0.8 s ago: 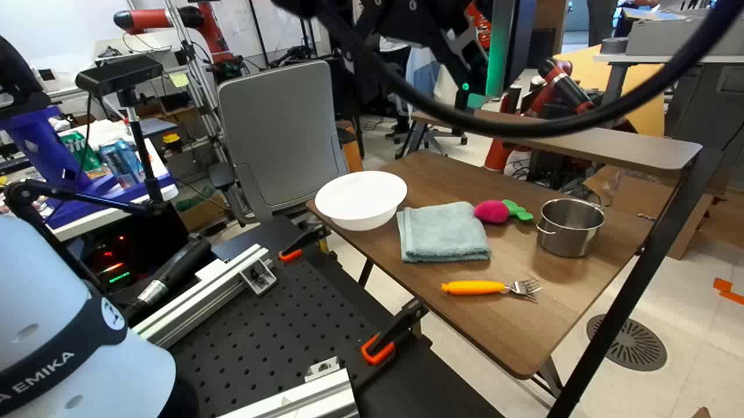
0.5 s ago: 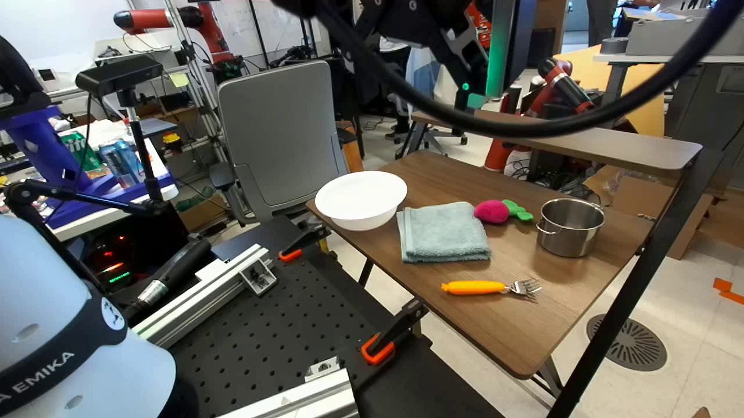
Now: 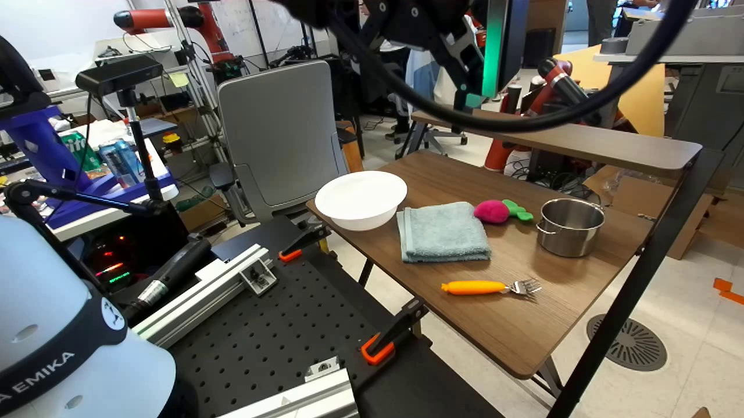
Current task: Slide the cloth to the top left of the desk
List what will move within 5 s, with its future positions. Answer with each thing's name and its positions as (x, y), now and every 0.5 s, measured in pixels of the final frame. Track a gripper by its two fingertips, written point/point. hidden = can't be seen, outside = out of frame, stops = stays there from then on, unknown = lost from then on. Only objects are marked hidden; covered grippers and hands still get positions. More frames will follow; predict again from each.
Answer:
folded light blue cloth: (443, 232) (443, 232) (443, 232) (443, 232) (443, 232) (443, 232) (443, 232) (443, 233) (445, 233) (450, 227) (452, 220)
gripper: (456, 127)/(377, 99) (462, 147)/(397, 121) (482, 162)/(426, 138) (481, 184)/(434, 163) (465, 207)/(423, 190) (457, 224)/(417, 209) (454, 239)/(415, 225) (462, 243)/(423, 228) (466, 247)/(428, 232) (471, 240)/(434, 225) (473, 233)/(437, 220)

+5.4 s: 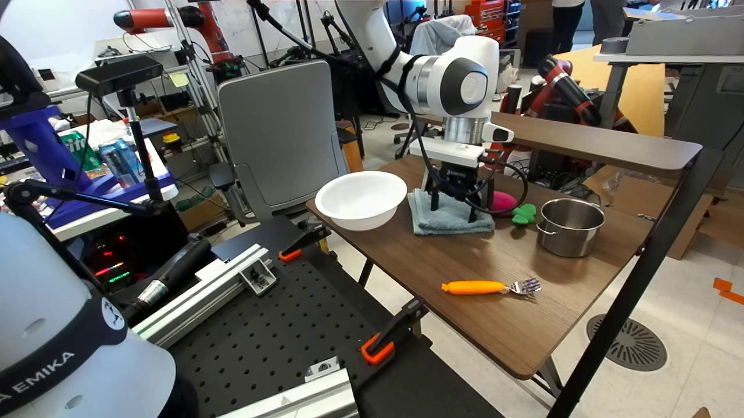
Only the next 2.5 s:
folded light blue cloth: (450, 211) (453, 204) (450, 194) (445, 188) stops
gripper: (469, 223)/(435, 211) (473, 213)/(439, 202) (467, 202)/(436, 193) (460, 193)/(431, 185) (454, 185)/(426, 178) (453, 175)/(426, 168)

